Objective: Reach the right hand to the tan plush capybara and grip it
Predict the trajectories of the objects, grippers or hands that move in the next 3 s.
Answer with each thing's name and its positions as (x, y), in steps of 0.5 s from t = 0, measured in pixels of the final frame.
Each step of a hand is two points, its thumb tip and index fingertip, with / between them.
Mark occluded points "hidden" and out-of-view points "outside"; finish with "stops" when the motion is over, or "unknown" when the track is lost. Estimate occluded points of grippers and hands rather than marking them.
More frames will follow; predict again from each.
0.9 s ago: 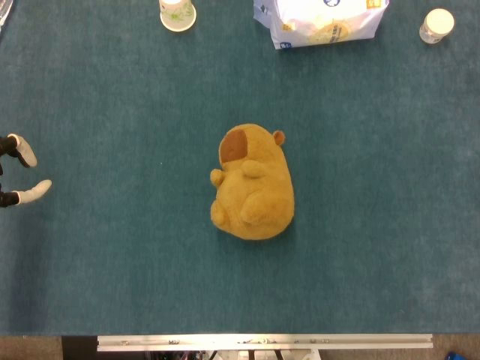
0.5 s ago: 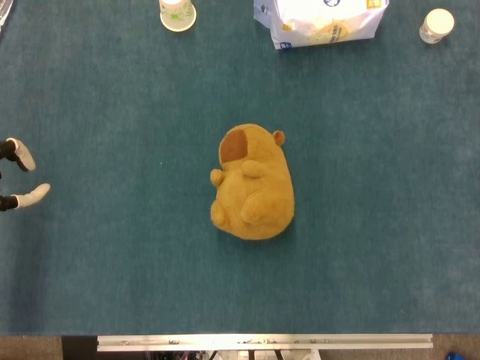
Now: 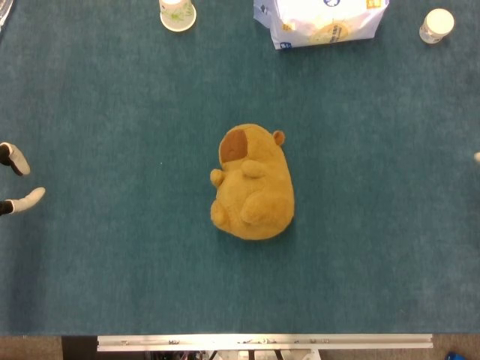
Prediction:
left robot hand: (43, 190)/(27, 173) (32, 197)/(14, 179) (18, 203)/(2, 186) (10, 206)/(0, 190) stops
right robot hand: (478, 180)/(475, 157) (406, 190)/(374, 166) (337, 203)/(289, 179) (299, 212)/(246, 192) (294, 211)/(242, 191) (296, 208)/(245, 186) (296, 205)/(245, 184)

